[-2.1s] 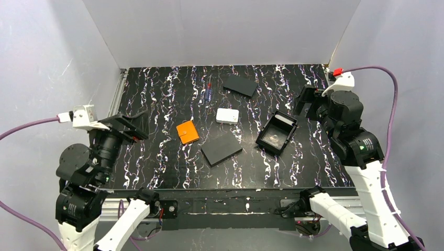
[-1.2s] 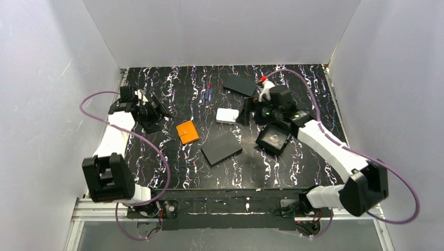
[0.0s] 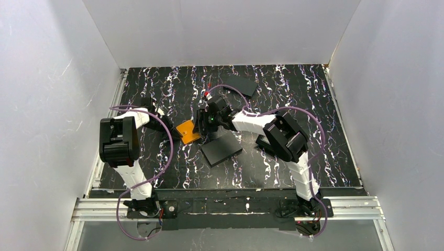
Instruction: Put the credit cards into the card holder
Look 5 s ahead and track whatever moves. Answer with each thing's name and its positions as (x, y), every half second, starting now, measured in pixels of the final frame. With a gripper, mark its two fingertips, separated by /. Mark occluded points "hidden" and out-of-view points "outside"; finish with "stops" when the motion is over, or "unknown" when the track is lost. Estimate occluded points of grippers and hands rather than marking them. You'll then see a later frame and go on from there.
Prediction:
orange card holder: (189, 132) (189, 131) (191, 130) (195, 126) (196, 128) (196, 130) (196, 130) (196, 130) (198, 131) (199, 130) (201, 121)
robot's left gripper: (180, 138)/(182, 136) (182, 138)/(183, 137) (181, 138)/(186, 133) (183, 135)/(192, 129) (184, 135)/(192, 131) (183, 138)/(194, 132) (180, 130)/(191, 124) (185, 134)/(193, 129) (188, 134)/(194, 131) (193, 130)/(195, 130) (189, 135)/(190, 135)
robot's right gripper: (194, 132)/(201, 131) (191, 130)/(195, 130) (193, 131)/(193, 131) (195, 129)/(195, 129) (196, 130)/(196, 130) (196, 130)/(196, 130) (194, 131)/(194, 131) (196, 131)/(196, 131) (198, 131)/(198, 131) (200, 128)/(200, 128) (199, 112)/(199, 112)

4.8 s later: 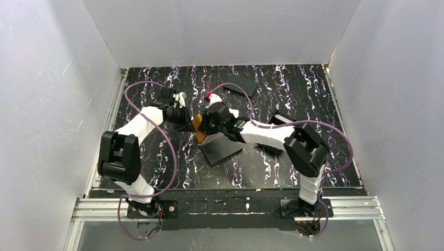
orange card holder: (200, 128) (203, 108) (206, 118) (208, 124) (207, 127) (206, 128) (200, 131) (190, 139) (185, 146) stops
robot's left gripper: (194, 131)/(195, 130) (187, 135)/(188, 135) (187, 133)/(199, 127) (192, 139)/(200, 134) (189, 140)/(201, 132) (191, 138)/(198, 134) (192, 140)/(196, 138) (183, 147)/(184, 147) (178, 153)/(179, 152) stops
robot's right gripper: (200, 128)/(200, 128) (204, 108)/(204, 108) (209, 121)/(209, 121) (208, 123)/(208, 123) (209, 125)/(209, 125) (206, 128)/(206, 128) (205, 127)/(205, 127) (196, 133)/(199, 133) (186, 143)/(195, 140) (187, 145)/(195, 139) (186, 145)/(188, 144)

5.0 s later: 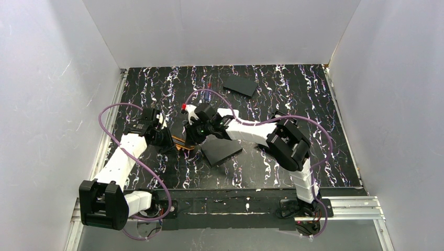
robot's left gripper: (177, 152)/(178, 151) (167, 155)/(176, 150) (169, 142)/(178, 137) (171, 146)/(179, 141) (173, 150)/(180, 145) (180, 145)/(184, 142) (178, 144)/(188, 137) (170, 137)/(183, 128) (174, 139)/(184, 132) (178, 136)/(187, 130) (177, 142)/(185, 137)
robot's right gripper: (186, 144)/(187, 143) (186, 140)/(186, 140) (185, 142)/(186, 141) (184, 142)/(186, 141) (189, 140)/(189, 140) (201, 133)/(201, 133) (203, 137)/(203, 137) (190, 137)/(190, 137) (192, 138)/(192, 138) stops

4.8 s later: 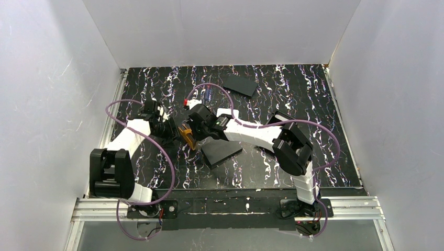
robot's left gripper: (176, 146)/(184, 141) (177, 143)/(188, 135) (180, 146)/(187, 140) (180, 148)/(186, 143) (180, 149)/(186, 144) (183, 147)/(186, 145) (187, 141)/(188, 140) stops

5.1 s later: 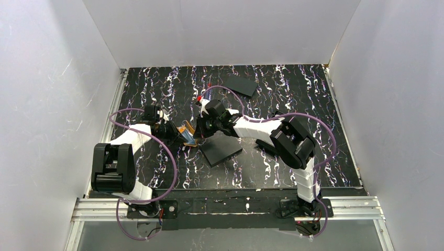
robot's left gripper: (186, 142)/(188, 141) (181, 142)/(191, 134) (179, 149)/(182, 147) (181, 144)/(182, 143) (183, 143)/(184, 142) (183, 144)/(184, 143) (182, 146)/(183, 145) (178, 150)/(180, 149) (167, 141)/(177, 135) (184, 135)/(185, 133) (180, 137)/(182, 134)
robot's right gripper: (194, 137)/(194, 137) (193, 137)/(193, 137) (195, 137)/(196, 137) (194, 141)/(206, 135) (183, 142)/(196, 135) (192, 137)/(202, 132) (196, 138)/(204, 134) (198, 136)/(198, 136) (197, 138)/(197, 138) (196, 137)/(196, 137) (191, 128)/(191, 128)

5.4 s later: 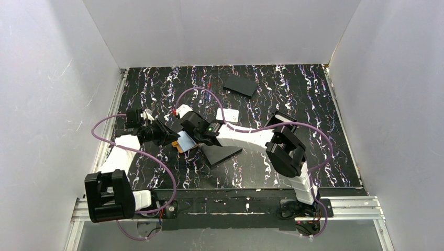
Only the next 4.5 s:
robot's left gripper: (177, 138)/(179, 135) (184, 139)/(184, 138) (188, 138)/(188, 138) (187, 142)/(187, 141) (187, 142)/(187, 141) (187, 142)/(187, 141) (187, 142)/(187, 141) (187, 142)/(187, 141) (186, 142)/(186, 142) (183, 147)/(183, 146)
robot's right gripper: (197, 134)/(197, 134) (194, 135)/(194, 135) (197, 134)/(197, 134) (204, 132)/(207, 130) (187, 141)/(187, 140) (184, 147)/(184, 147) (189, 138)/(189, 138) (196, 136)/(196, 136) stops

